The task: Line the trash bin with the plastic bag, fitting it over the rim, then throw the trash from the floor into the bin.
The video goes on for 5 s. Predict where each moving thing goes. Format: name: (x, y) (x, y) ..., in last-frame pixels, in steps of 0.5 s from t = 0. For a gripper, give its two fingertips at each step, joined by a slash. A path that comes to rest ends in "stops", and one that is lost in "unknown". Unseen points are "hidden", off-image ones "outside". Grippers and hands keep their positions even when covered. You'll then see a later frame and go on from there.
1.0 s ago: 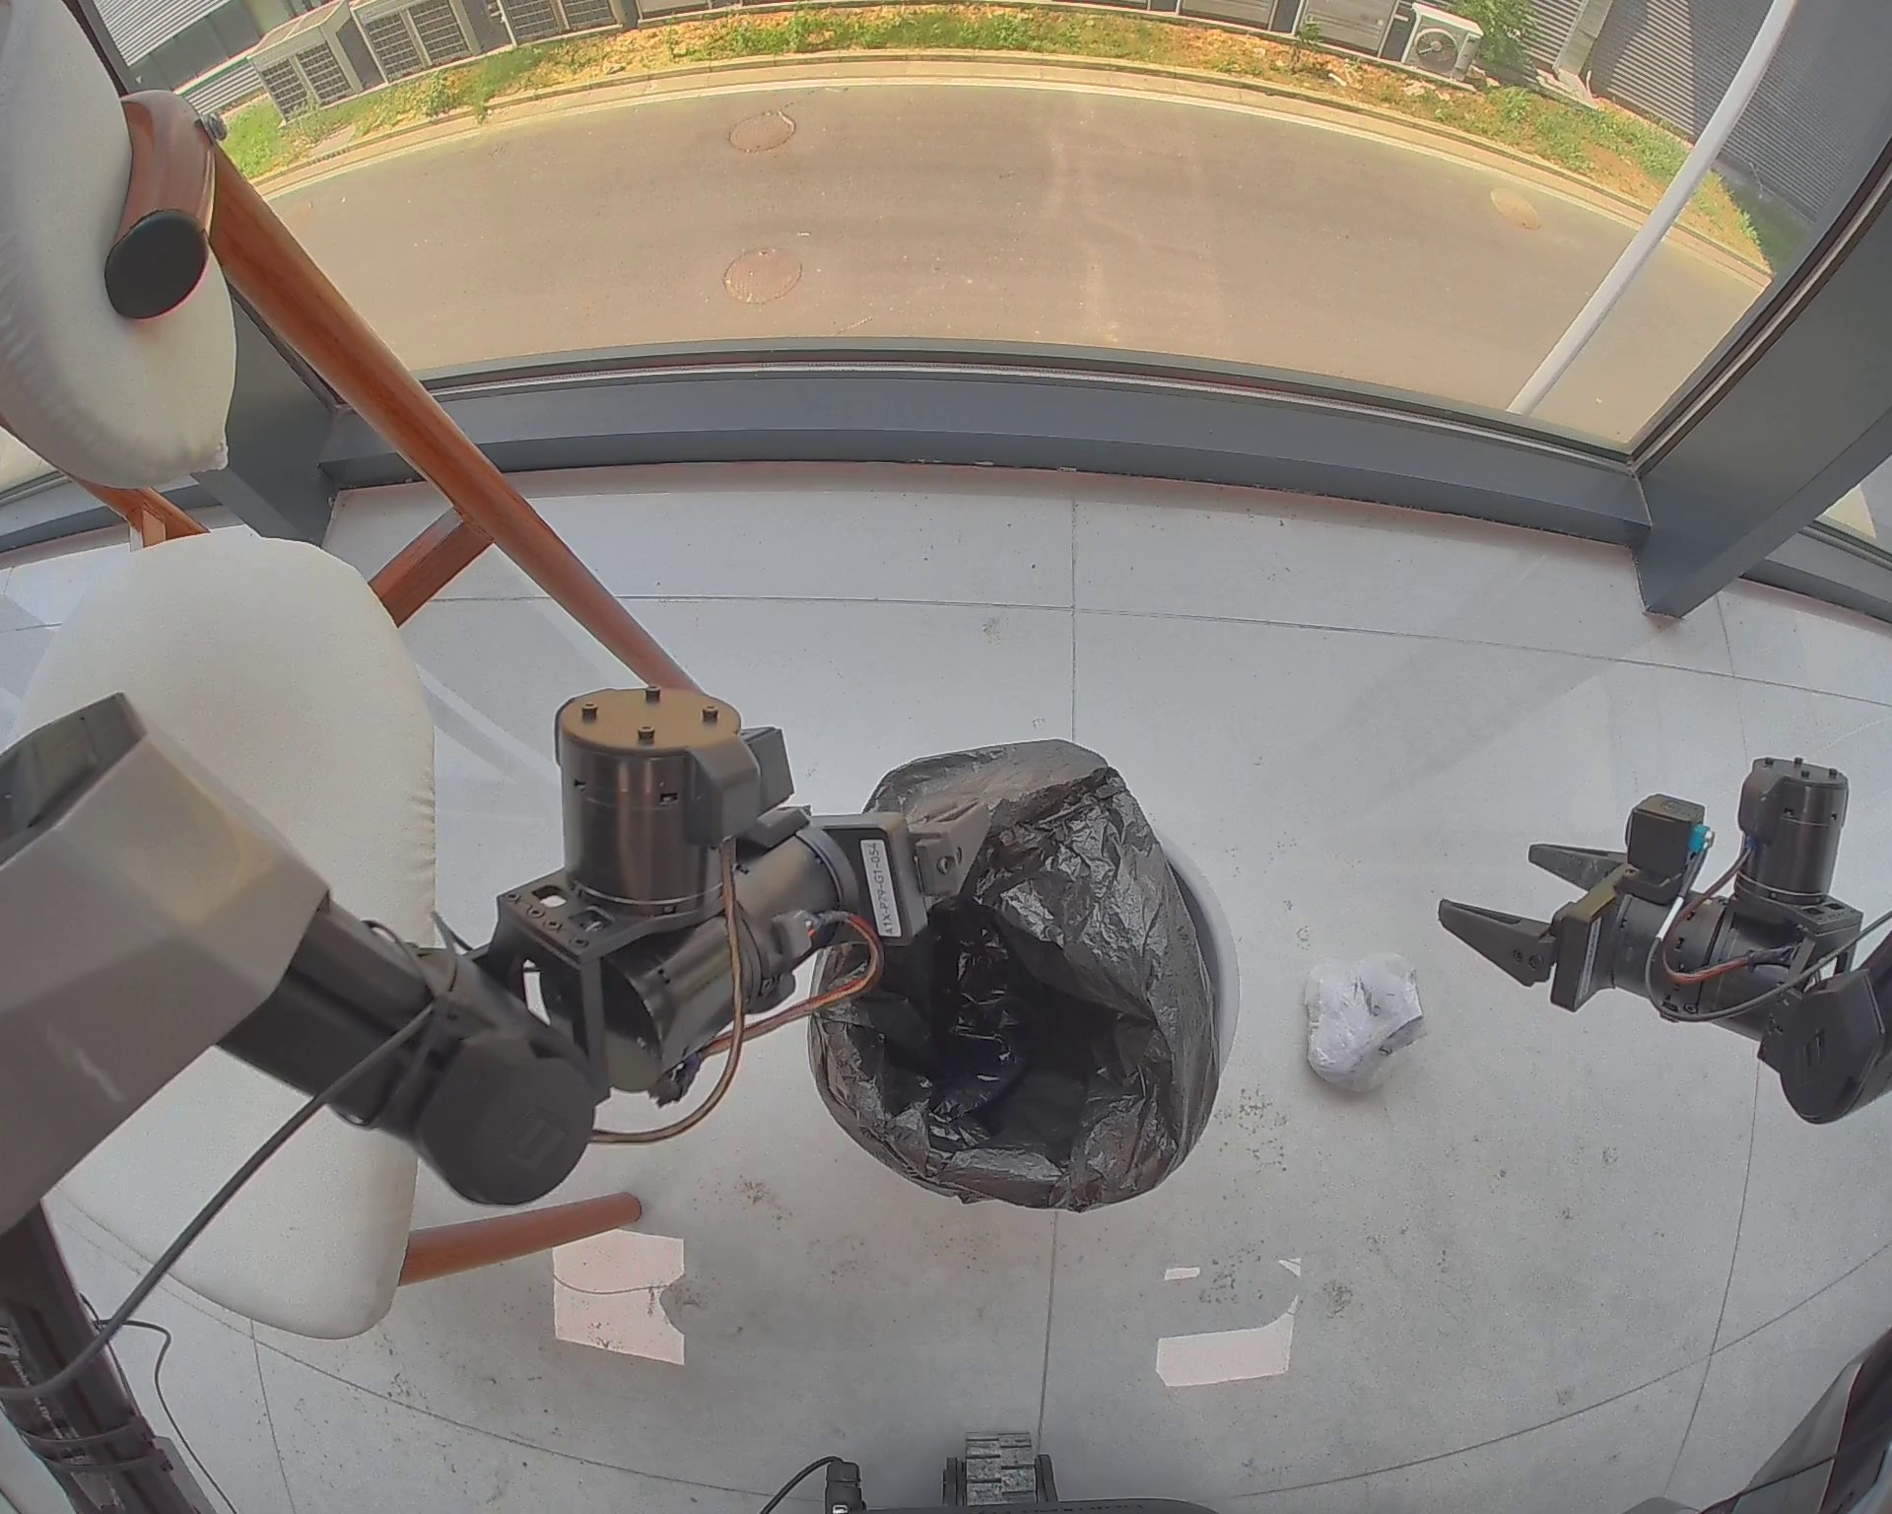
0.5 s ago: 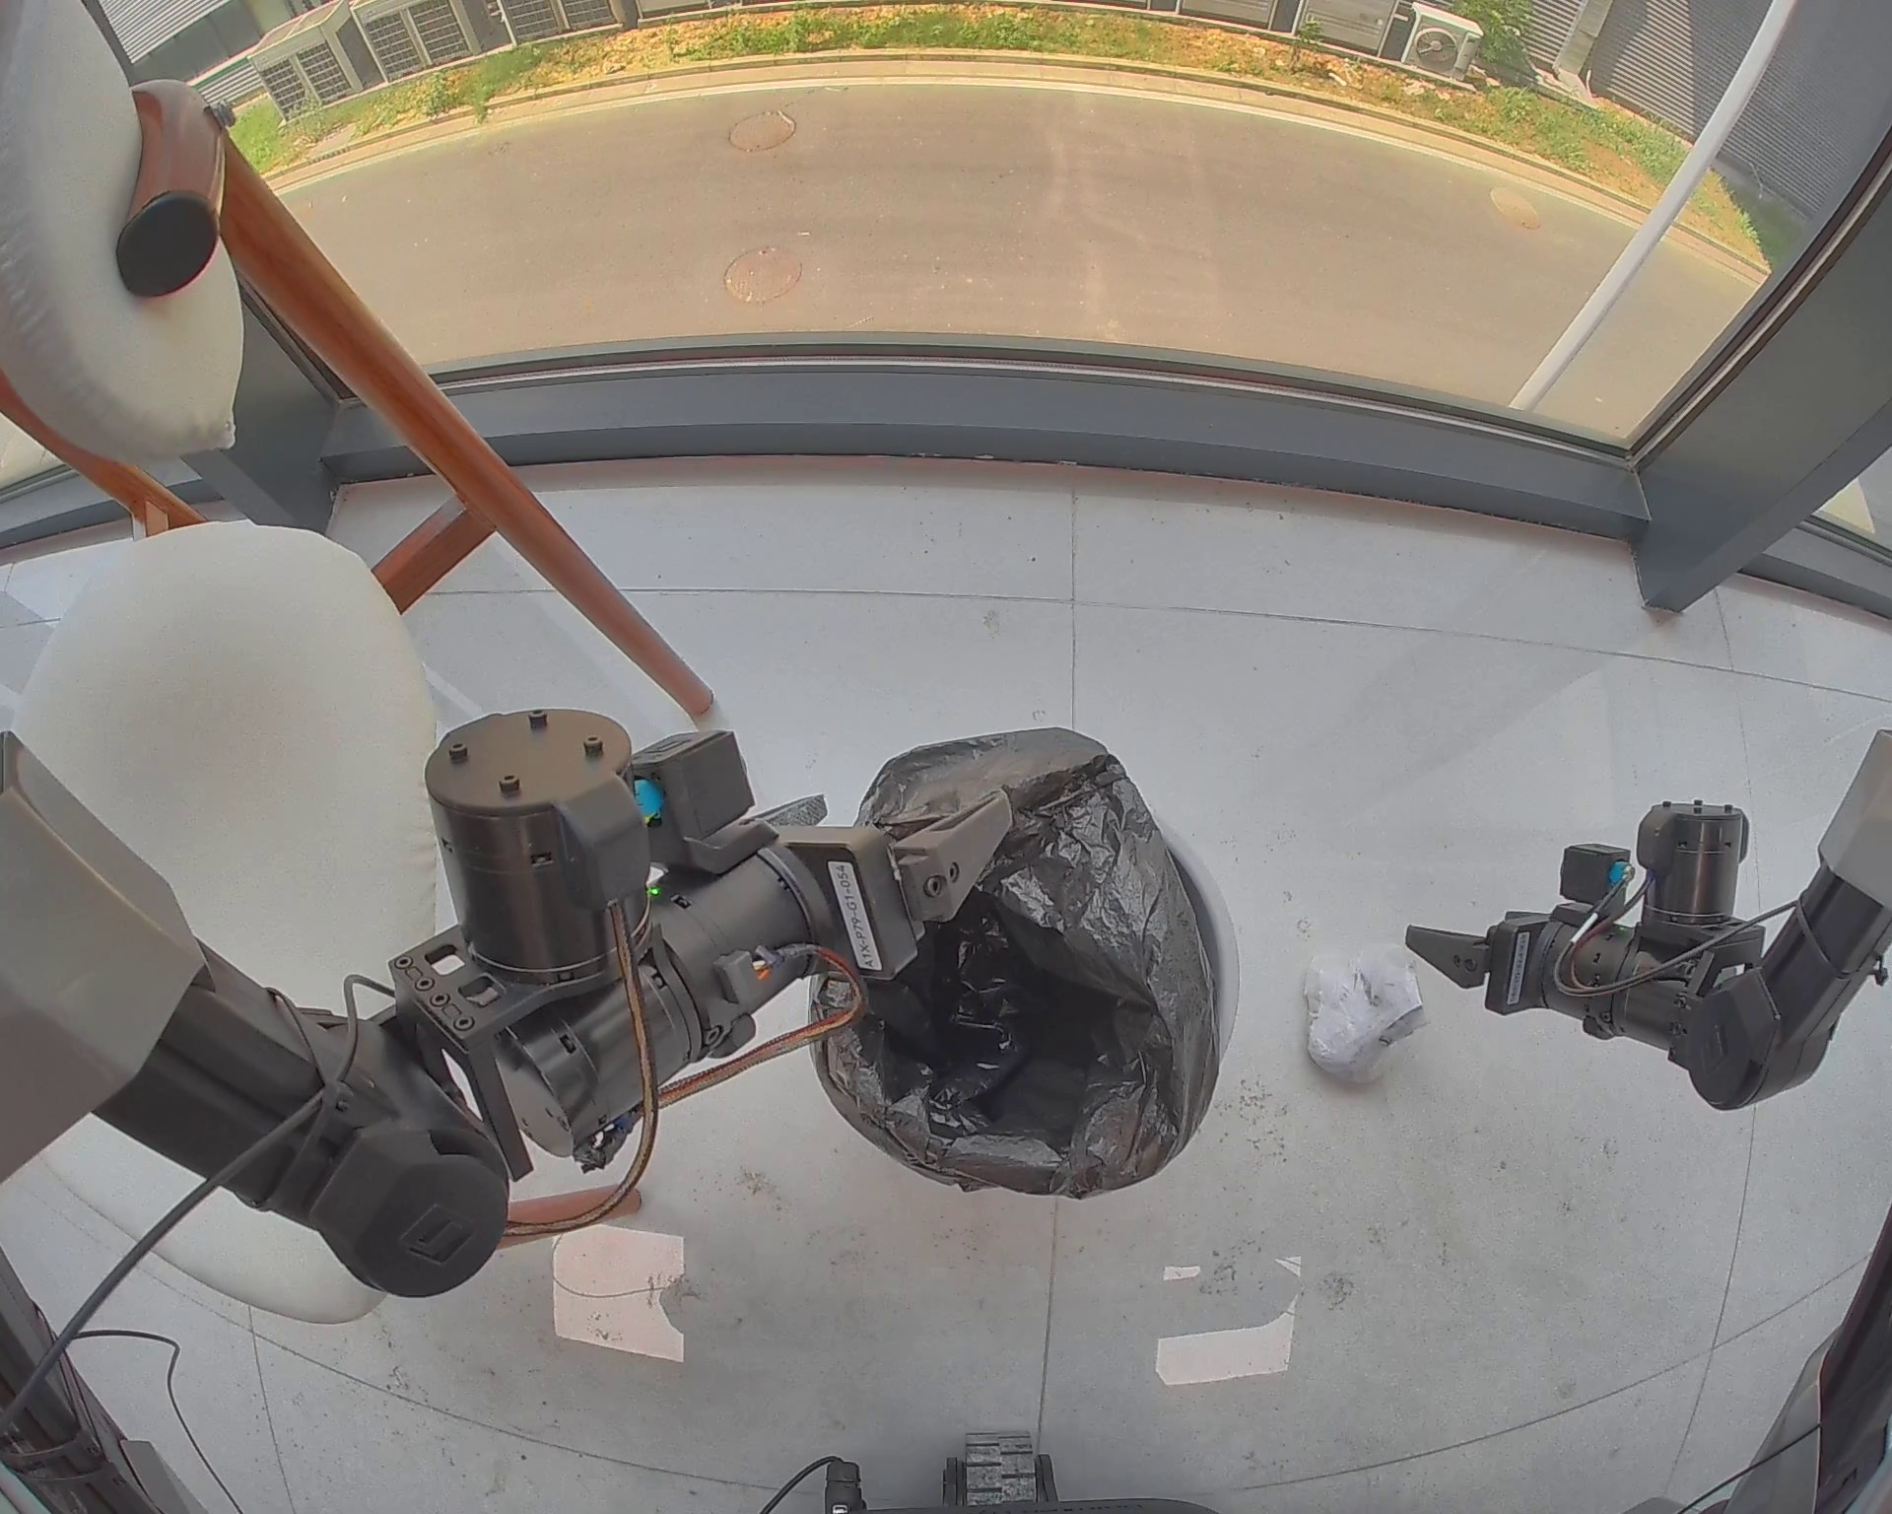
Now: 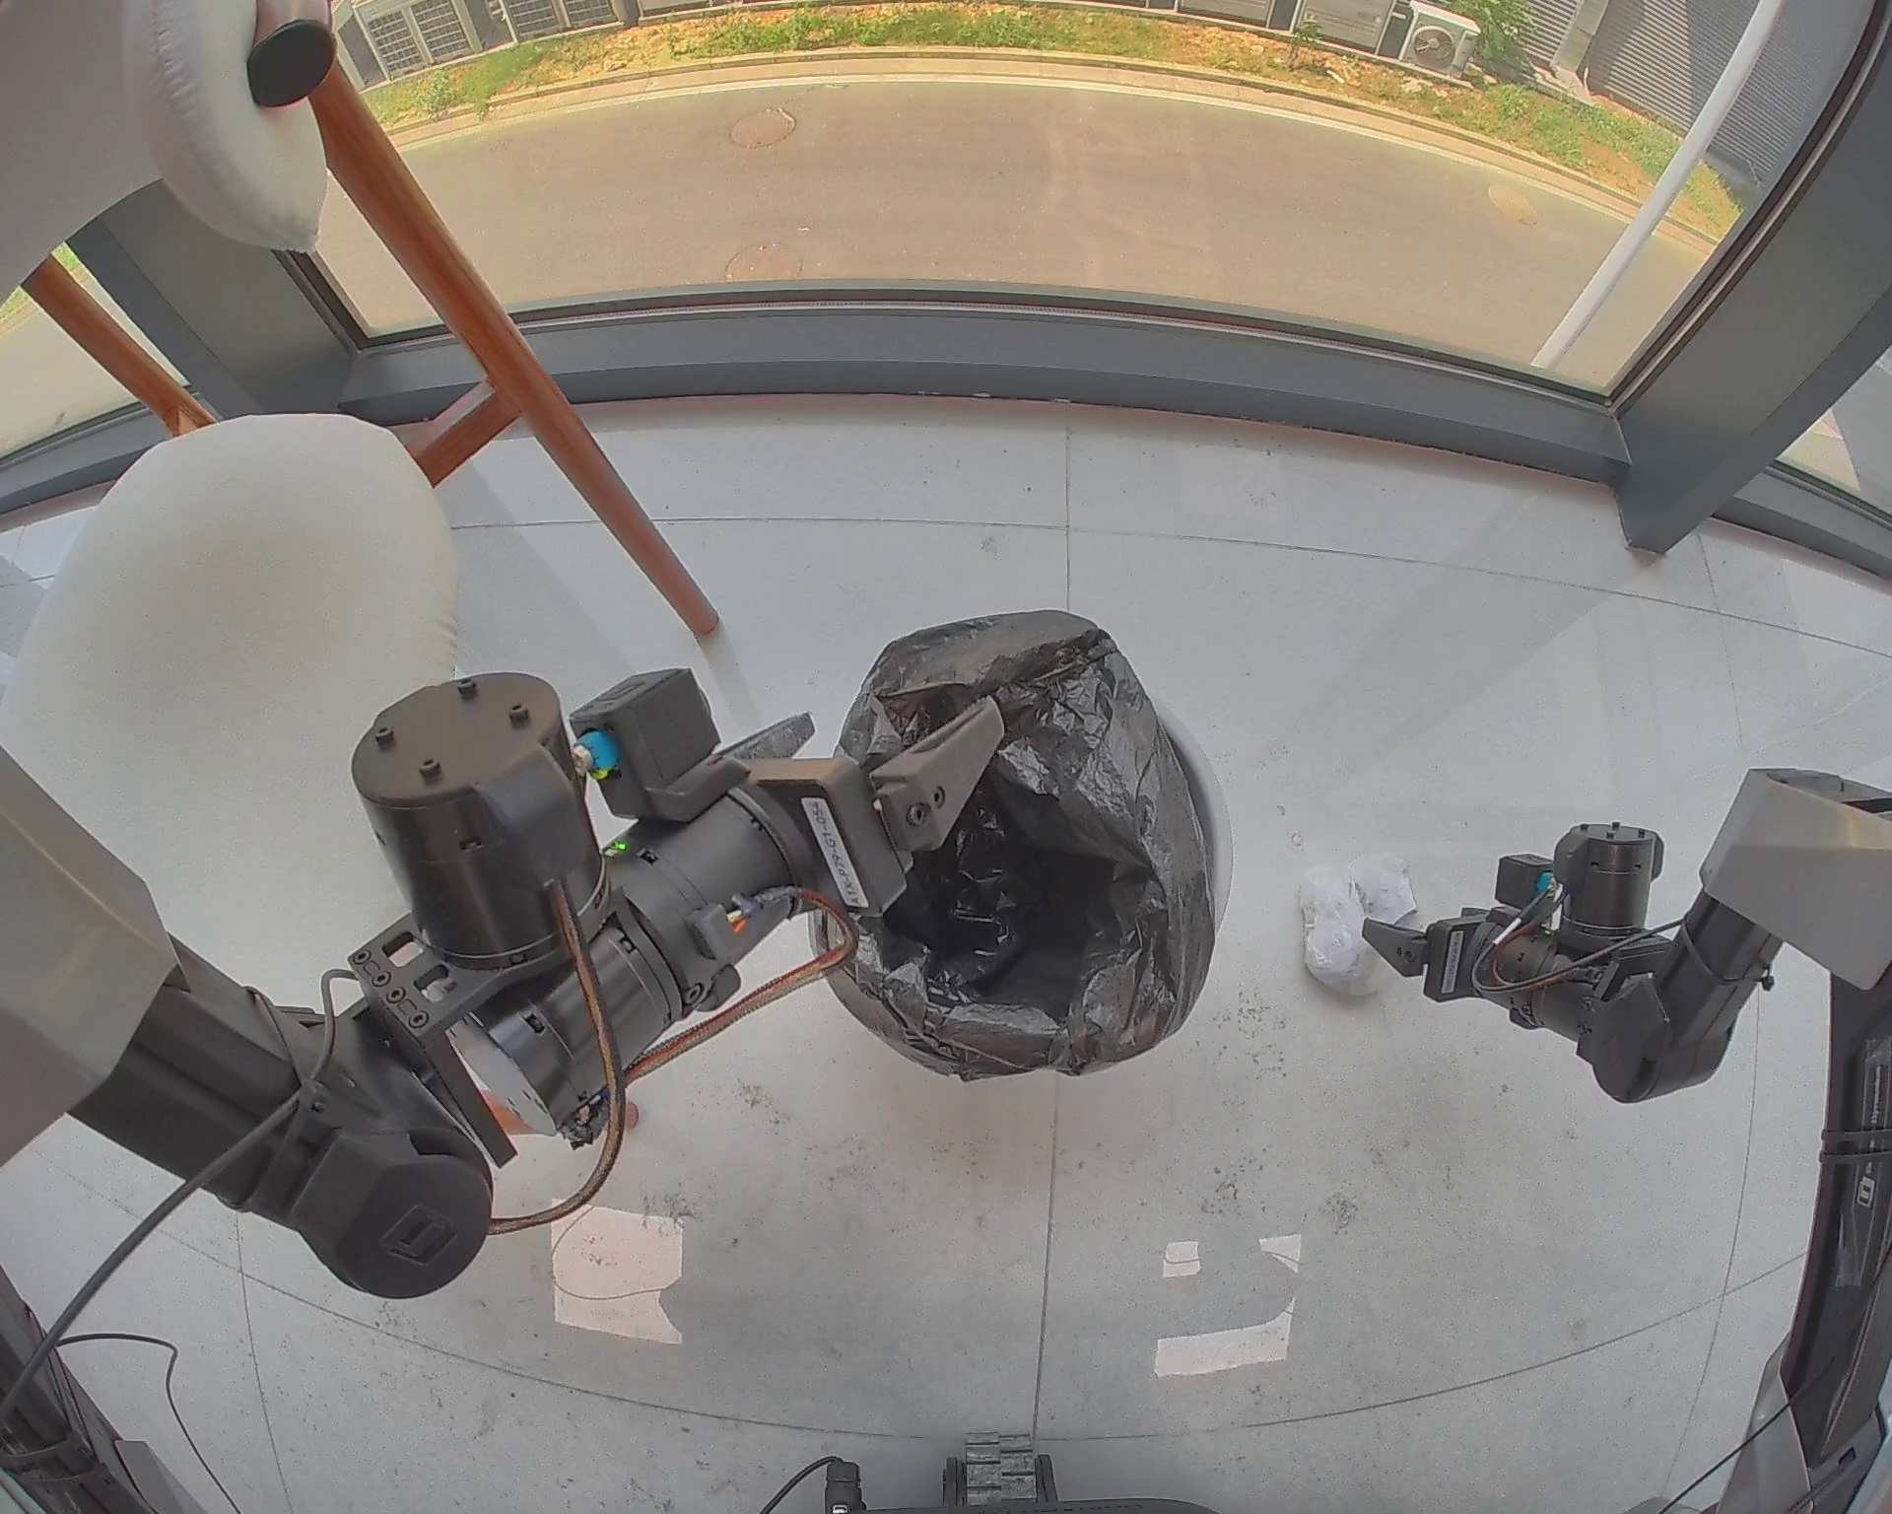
crumpled white trash: (1354, 926) (1360, 908) (1369, 914) (1396, 761) (1244, 713) (1130, 739) (1072, 798) (1014, 858) stops
robot's left gripper: (808, 731)/(983, 718) (797, 719)/(977, 722) (774, 700)/(957, 702) (754, 691)/(941, 701) (685, 794)/(862, 866) (607, 763)/(769, 835) (600, 775)/(761, 847) (603, 780)/(763, 848) (601, 785)/(761, 852) (600, 819)/(760, 892) (601, 826)/(761, 901)
robot's right gripper: (1368, 926)/(1462, 918) (1323, 903)/(1412, 896) (1377, 909)/(1387, 908) (1421, 750)/(1431, 750) (1249, 679)/(1260, 675) (1096, 748)/(1109, 742) (1056, 738)/(1177, 703) (1136, 778)/(1250, 715) (1102, 855)/(1210, 776) (1083, 820)/(1161, 765) (1126, 696)/(1132, 692)

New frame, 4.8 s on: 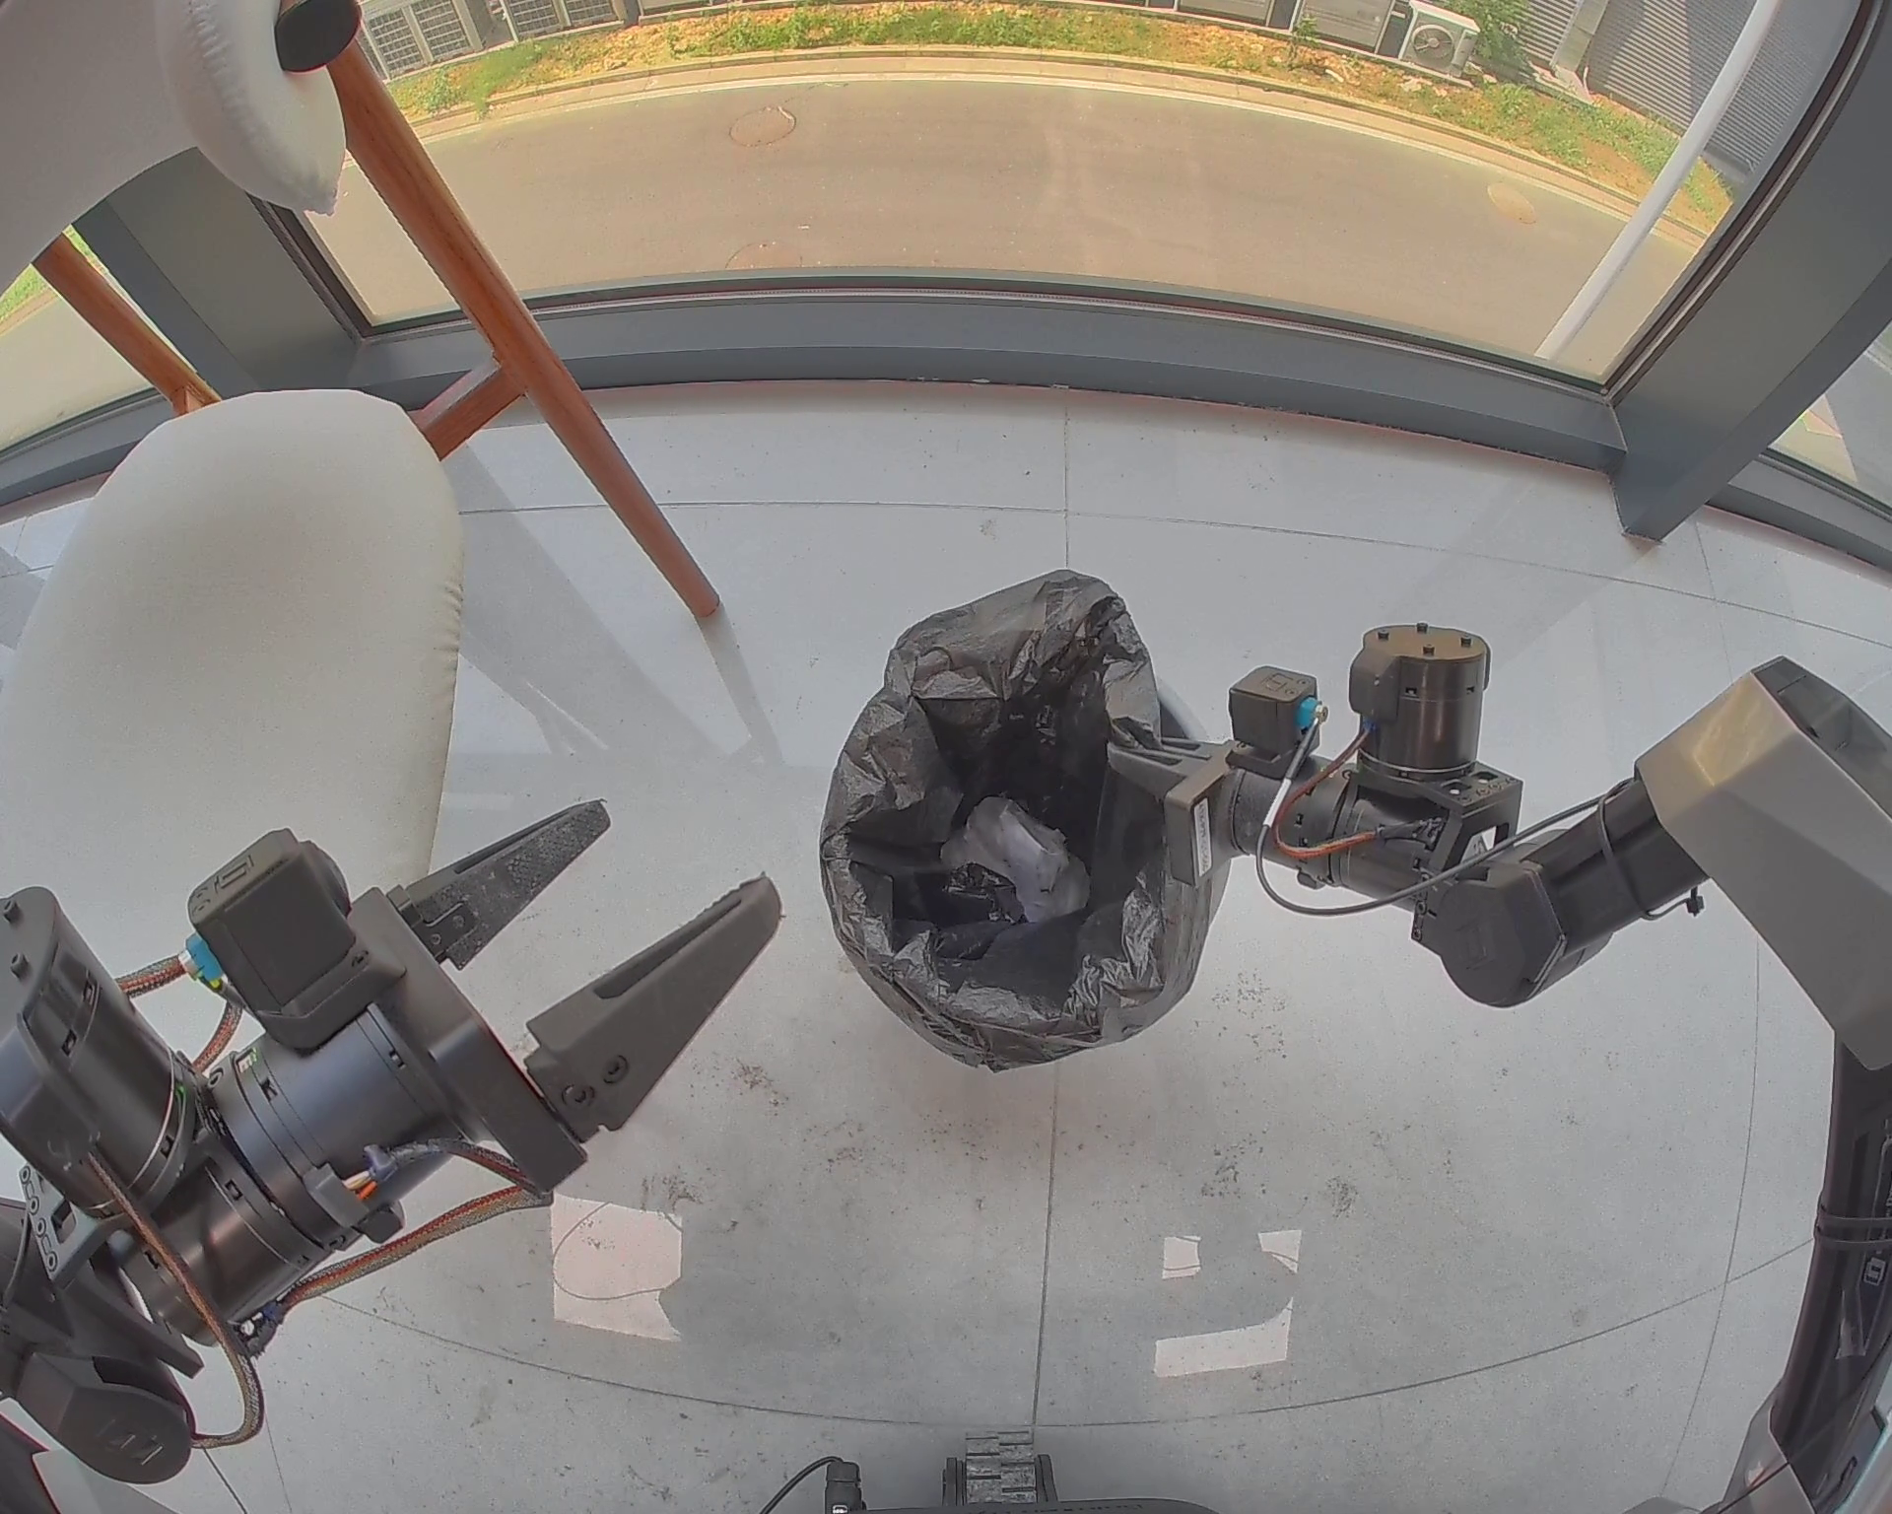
black plastic bag: (1023, 822) (1041, 829) (1060, 837) stops
robot's left gripper: (601, 821)/(761, 895) (601, 827)/(761, 902) (600, 855)/(759, 935) (593, 856)/(750, 936) (456, 822)/(592, 889) (149, 950)/(262, 981) (193, 1281)/(326, 1381) (135, 1271)/(262, 1354) (92, 1259)/(215, 1325) (108, 1267)/(242, 1353) (105, 1275)/(244, 1354)
robot's right gripper: (1112, 755)/(1118, 751) (1210, 657)/(1215, 654) (1254, 696)/(1285, 675) (1300, 798)/(1403, 733) (1577, 824)/(1679, 761) (1764, 1042)/(1865, 955) (1756, 1250)/(1862, 1204) (1761, 1264)/(1865, 1205) (1778, 1261)/(1879, 1197) stops

